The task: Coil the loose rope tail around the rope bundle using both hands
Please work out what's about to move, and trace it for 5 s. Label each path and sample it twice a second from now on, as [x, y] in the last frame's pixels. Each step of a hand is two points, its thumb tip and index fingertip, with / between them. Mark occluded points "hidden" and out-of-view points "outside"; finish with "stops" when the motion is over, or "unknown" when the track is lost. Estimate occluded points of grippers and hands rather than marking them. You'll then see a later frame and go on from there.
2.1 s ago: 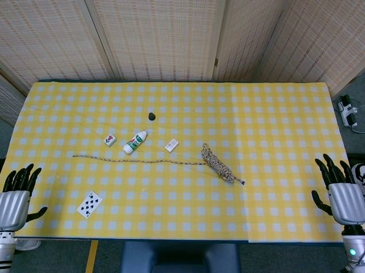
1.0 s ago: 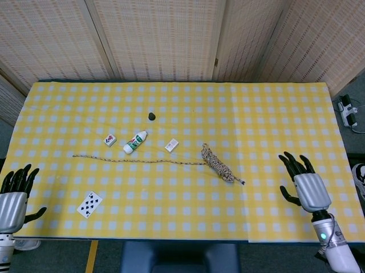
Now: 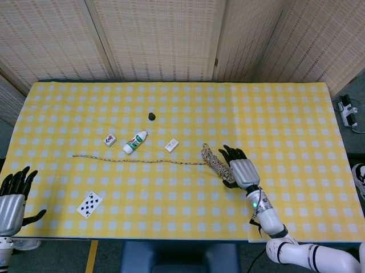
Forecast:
left robot hand: [46, 210]/[37, 171] [47, 209]/[38, 170] [48, 209]/[40, 170] [48, 209]/[41, 171] [50, 206]/[44, 168] [53, 201]/[48, 163] [84, 180]/[86, 161] [98, 164]/[100, 152] [101, 160]/[102, 154] stops
right robot hand: [224, 181]/[219, 150] [229, 171]/[227, 140] [229, 169]/[226, 140] [225, 167]/[223, 147] [223, 164]/[221, 152] [219, 162]/[218, 152] stops

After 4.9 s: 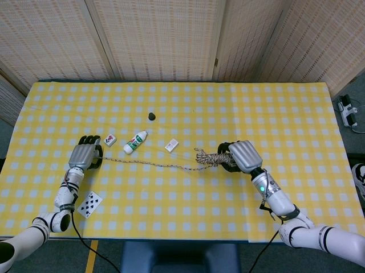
braided rope bundle with tail: [209, 160] [208, 159] [191, 175] [170, 187] [159, 175] [167, 152] [182, 138] [186, 141] [183, 155] [167, 179] [160, 187]
left robot hand: [102, 159]/[102, 156] [101, 157]/[100, 154] [100, 145]/[99, 142] [128, 142]/[128, 138] [149, 160]/[149, 156] [142, 175]/[142, 172] [122, 174]/[122, 171] [114, 169]/[114, 165] [113, 160]/[113, 157] [128, 153]/[128, 149] [151, 158]/[152, 154]
right robot hand: [221, 163]/[218, 154] [220, 162]/[218, 152] [203, 179]/[200, 169] [178, 192]/[175, 181] [163, 181]/[163, 170] [169, 159]/[172, 146] [186, 145]/[191, 133] [191, 150]/[195, 137] [191, 164]/[191, 150] [175, 186]/[173, 173] [164, 193]/[163, 181]

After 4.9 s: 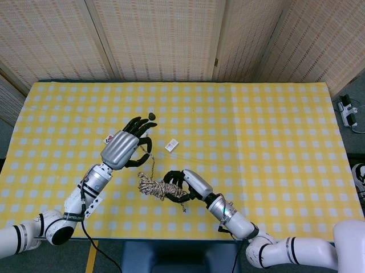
braided rope bundle with tail: [160, 188] [158, 183] [171, 154] [183, 148] [173, 168] [162, 188] [159, 196] [151, 198] [152, 185] [155, 170] [160, 159]
left robot hand: [148, 155]/[149, 151] [163, 169]/[164, 165] [145, 176]/[146, 172] [130, 169]/[130, 165] [129, 169]/[130, 165] [131, 168]/[132, 165] [136, 169]/[137, 165] [142, 168]/[144, 165] [146, 173]/[147, 170] stops
right robot hand: [166, 195]/[164, 182] [158, 188]/[157, 176] [173, 164]/[177, 152] [186, 158]/[190, 146] [178, 176]/[178, 163] [169, 194]/[166, 180] [165, 200]/[161, 188] [158, 203]/[154, 191] [154, 190]/[154, 177] [156, 177]/[158, 164] [163, 168]/[165, 155]

